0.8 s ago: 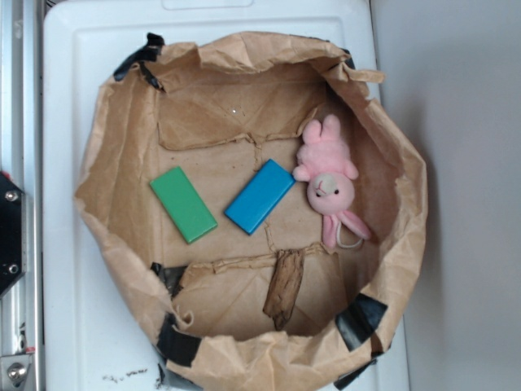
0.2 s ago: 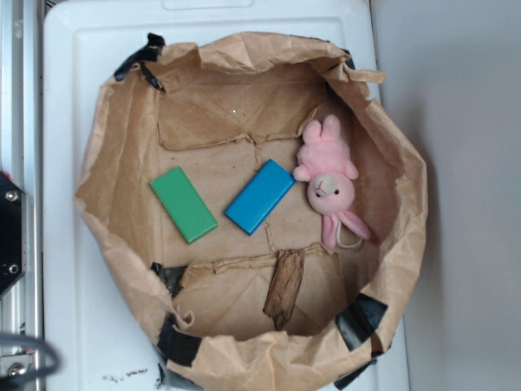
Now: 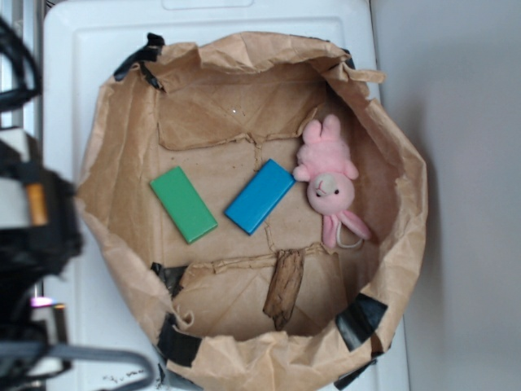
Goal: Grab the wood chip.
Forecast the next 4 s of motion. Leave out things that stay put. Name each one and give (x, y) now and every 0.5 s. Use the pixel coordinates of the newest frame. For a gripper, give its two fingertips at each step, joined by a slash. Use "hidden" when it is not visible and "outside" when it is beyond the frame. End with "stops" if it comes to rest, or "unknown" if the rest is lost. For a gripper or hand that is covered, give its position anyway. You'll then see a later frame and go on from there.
brown wood chip: (284, 288) (284, 288) (284, 288) (284, 288) (284, 288) (284, 288) hidden hidden (271, 210)
black robot gripper: (28, 159)/(53, 330) (107, 172)/(151, 323) (106, 163)/(167, 305) (131, 164)/(197, 291) (195, 191)/(269, 281) (230, 226)/(312, 282) (240, 277)/(326, 305) (267, 274)/(302, 286) (258, 218)/(292, 232)

